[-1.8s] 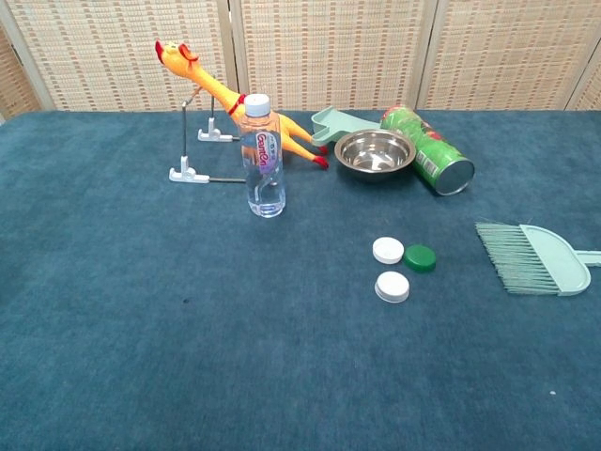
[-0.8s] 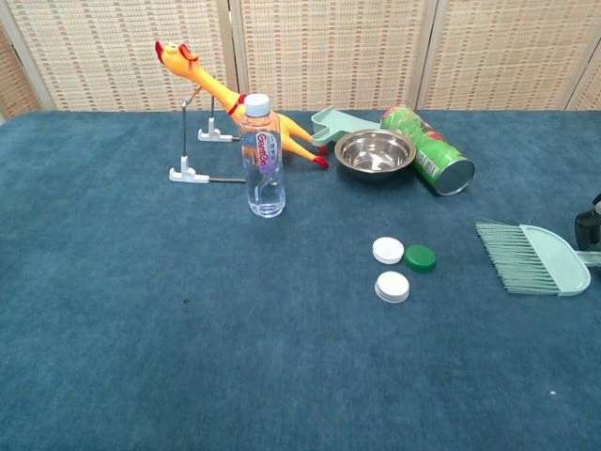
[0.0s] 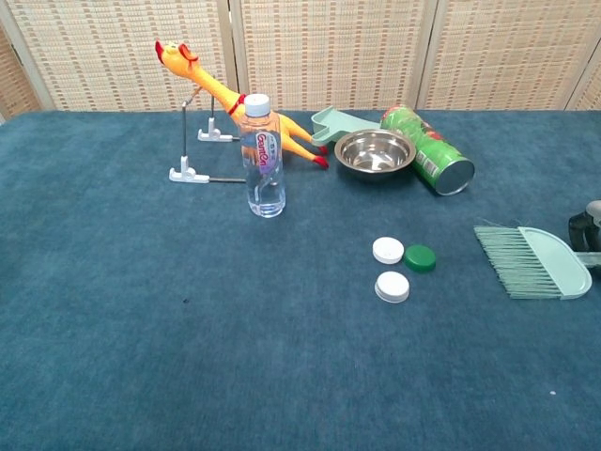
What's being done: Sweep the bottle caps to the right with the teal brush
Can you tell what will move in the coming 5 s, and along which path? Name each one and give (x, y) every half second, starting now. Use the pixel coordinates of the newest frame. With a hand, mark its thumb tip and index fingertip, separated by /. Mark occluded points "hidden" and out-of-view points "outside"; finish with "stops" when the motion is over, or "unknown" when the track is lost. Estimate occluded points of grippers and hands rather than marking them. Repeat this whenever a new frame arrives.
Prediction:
teal hand brush: (551, 262) (543, 242) (528, 225) (450, 214) (389, 226) (386, 245) (413, 237) (457, 229) (522, 217) (581, 199) (517, 190)
white bottle cap: (388, 250) (388, 250) (388, 250) (388, 250) hidden hidden hidden hidden hidden (520, 209) hidden
green bottle cap: (420, 257) (420, 257) (420, 257) hidden (420, 257) hidden hidden hidden (442, 262) stops
white bottle cap: (392, 287) (392, 287) (392, 287) (392, 287) (392, 287) hidden hidden (410, 278) stops
five-fingered robot hand: (599, 235)/(579, 251) (599, 221)/(581, 236) (599, 195)/(562, 213) (526, 141)/(484, 182) (437, 137)/(410, 171) (418, 155)/(394, 185) (446, 153)/(420, 183) (488, 148)/(465, 179) (551, 135)/(530, 165) (599, 112)/(596, 146) (575, 101)/(549, 136)

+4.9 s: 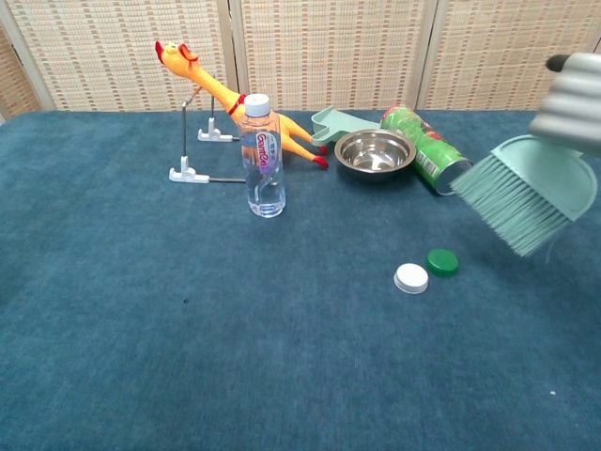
teal hand brush: (539, 180) (430, 230) (404, 232) (429, 233) (487, 219) (555, 206) (586, 188) (531, 193) (528, 200) (543, 194) (549, 186)
green bottle cap: (442, 262) hidden (442, 262) hidden hidden hidden (503, 229) hidden hidden hidden (569, 220)
white bottle cap: (410, 278) (410, 278) hidden hidden hidden hidden (569, 238) (569, 238) (569, 238) (577, 237) (590, 237)
five-fingered robot hand: (599, 92)/(575, 127) (472, 139)/(446, 172) (432, 145)/(404, 176) (453, 148)/(424, 179) (512, 135)/(483, 165) (581, 122)/(554, 152) (599, 103)/(593, 133) (571, 108)/(547, 139) (566, 120)/(535, 148) (585, 117)/(557, 145) (598, 110)/(578, 142)

